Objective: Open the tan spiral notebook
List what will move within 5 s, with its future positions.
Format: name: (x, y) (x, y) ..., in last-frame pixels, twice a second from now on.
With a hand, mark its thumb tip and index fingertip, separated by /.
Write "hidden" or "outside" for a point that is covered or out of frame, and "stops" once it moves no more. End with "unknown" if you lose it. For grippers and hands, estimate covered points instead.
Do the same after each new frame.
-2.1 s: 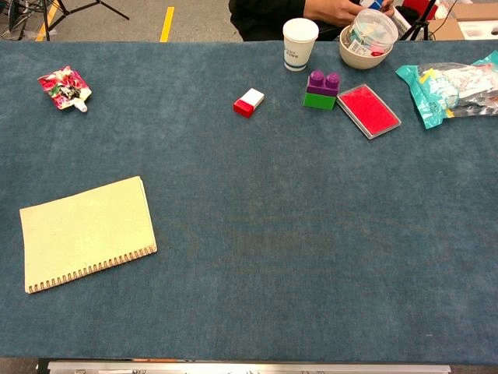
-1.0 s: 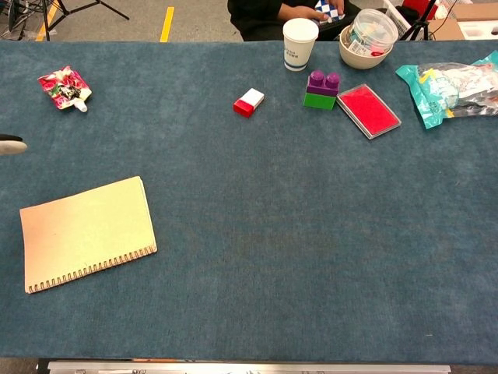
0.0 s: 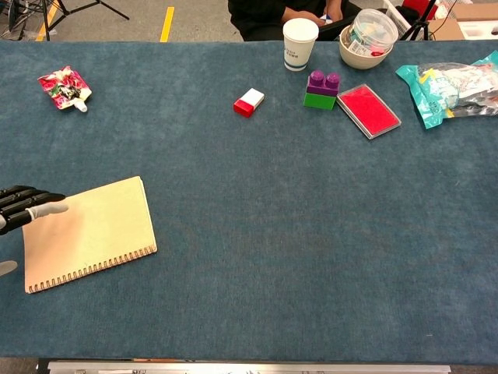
tan spiral notebook: (86, 232) (86, 232) (92, 229) (110, 216) (119, 210) (120, 210) (120, 210) (120, 210) (120, 210) (108, 202) (97, 194)
robot hand: (16, 264)/(68, 207) (16, 272)/(64, 215) (30, 270)/(76, 213) (54, 257)/(101, 202) (71, 266)/(117, 214) (82, 290)/(125, 243) (127, 293)/(157, 256) (146, 278)/(167, 247) (153, 268)/(169, 235) (149, 243)/(162, 211) (130, 203)/(140, 173)

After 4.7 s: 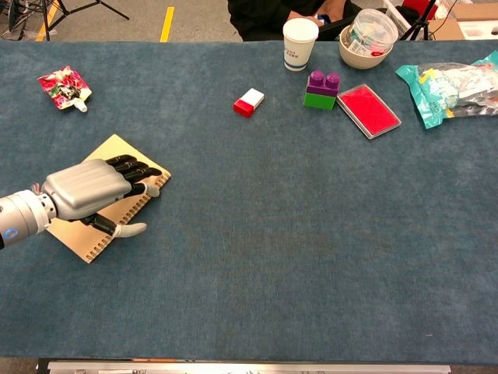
tan spiral notebook: (102, 197) (94, 192) (90, 189) (90, 189) (97, 191) (116, 190) (128, 189) stops
robot hand: (146, 226)/(157, 196) (120, 187)/(128, 157) (57, 175)/(62, 150) (23, 217)/(25, 196) (43, 231)/(40, 215) (67, 234)/(67, 214) (52, 217)/(81, 175) (55, 217)/(103, 167) (74, 218)/(121, 174) (79, 217)/(126, 173) (83, 218)/(129, 175)
human hand on the left: (318, 19)/(322, 24) (318, 20)/(324, 25) (317, 21)/(322, 25) (315, 22)/(321, 26) (316, 21)/(321, 25) (316, 22)/(322, 25) (313, 22)/(318, 26) (318, 20)/(323, 24) (313, 19)/(317, 25) (305, 14)/(308, 18) (308, 16)/(313, 21)
human hand on the right: (317, 13)/(329, 20) (323, 13)/(335, 19) (331, 12)/(338, 18) (331, 14)/(338, 19) (332, 13)/(338, 19) (332, 15)/(340, 18) (331, 16)/(340, 18) (326, 17)/(333, 21) (326, 18)/(331, 23) (321, 15)/(330, 19) (324, 18)/(330, 22)

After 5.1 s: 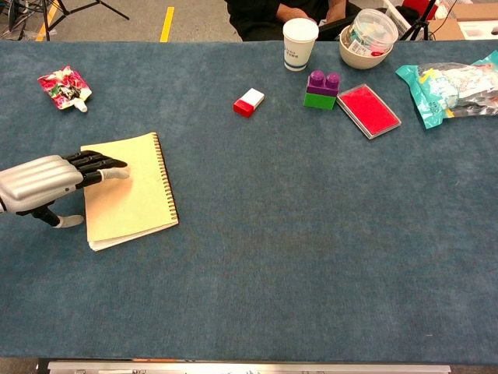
tan spiral notebook: (128, 189) (138, 183) (146, 177) (146, 175) (146, 173) (145, 175) (133, 179) (108, 183) (83, 191) (99, 201) (118, 204)
robot hand: (83, 219)/(129, 175) (105, 212)/(144, 168) (123, 195)/(156, 157) (131, 189)/(160, 164) (137, 189)/(167, 170) (141, 183)/(162, 184) (124, 183)/(143, 187) (99, 181)/(117, 189) (91, 182)/(104, 195) (132, 203)/(143, 214) (167, 214)/(191, 221)
human hand on the left: (309, 17)/(314, 23) (303, 16)/(307, 23) (318, 16)/(321, 21) (317, 19)/(321, 24) (320, 16)/(324, 20) (318, 10)/(321, 14) (320, 15)/(324, 19) stops

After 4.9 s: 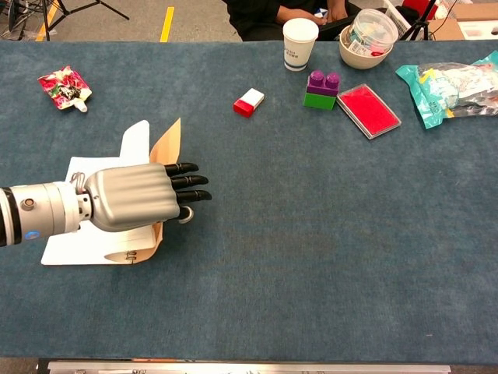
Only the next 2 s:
tan spiral notebook: (114, 203) (136, 208) (141, 212) (143, 216) (143, 216)
robot hand: (162, 212)/(179, 221) (187, 222)/(239, 221) (209, 221)/(264, 214) (163, 174)/(216, 153) (23, 126)/(62, 76)

